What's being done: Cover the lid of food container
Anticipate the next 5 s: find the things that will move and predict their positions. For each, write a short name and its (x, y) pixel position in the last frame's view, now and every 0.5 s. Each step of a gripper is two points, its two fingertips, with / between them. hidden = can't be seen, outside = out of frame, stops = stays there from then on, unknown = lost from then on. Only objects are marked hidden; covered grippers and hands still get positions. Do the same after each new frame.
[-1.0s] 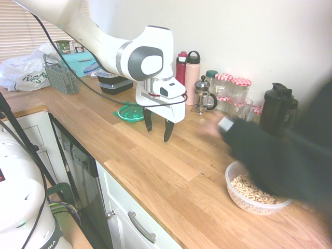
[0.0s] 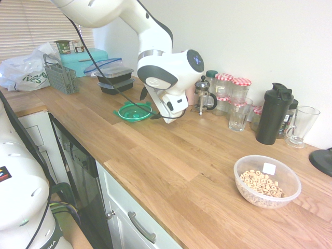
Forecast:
green plastic lid with white handle: (135, 113) (135, 113) (135, 113) (135, 113) (134, 112) (134, 111) (132, 107) (136, 104) (151, 90) (180, 82) (229, 91)
gripper: (153, 118)/(144, 101) (152, 119)/(145, 102) (145, 119)/(138, 102) (143, 119)/(136, 103) (140, 121)/(134, 105) (140, 118)/(136, 108) (140, 114)/(139, 111) (140, 110)/(140, 110) (160, 86)/(159, 86) (193, 70)/(193, 70) (235, 69)/(235, 69)

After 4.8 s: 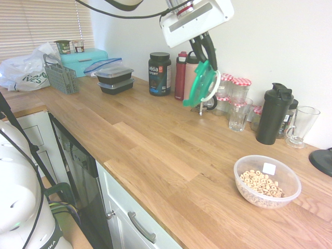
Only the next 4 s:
green plastic lid with white handle: (202, 84) (269, 101) (301, 133) (307, 159) (298, 162) (290, 161) (279, 163) (272, 167) (266, 170)
gripper: (215, 68)/(215, 68) (271, 71)/(271, 71) (315, 105)/(315, 105) (311, 134)/(311, 134) (300, 137)/(300, 137) (291, 135)/(291, 135) (267, 138)/(267, 138) (243, 142)/(237, 145) (229, 129)/(214, 132)

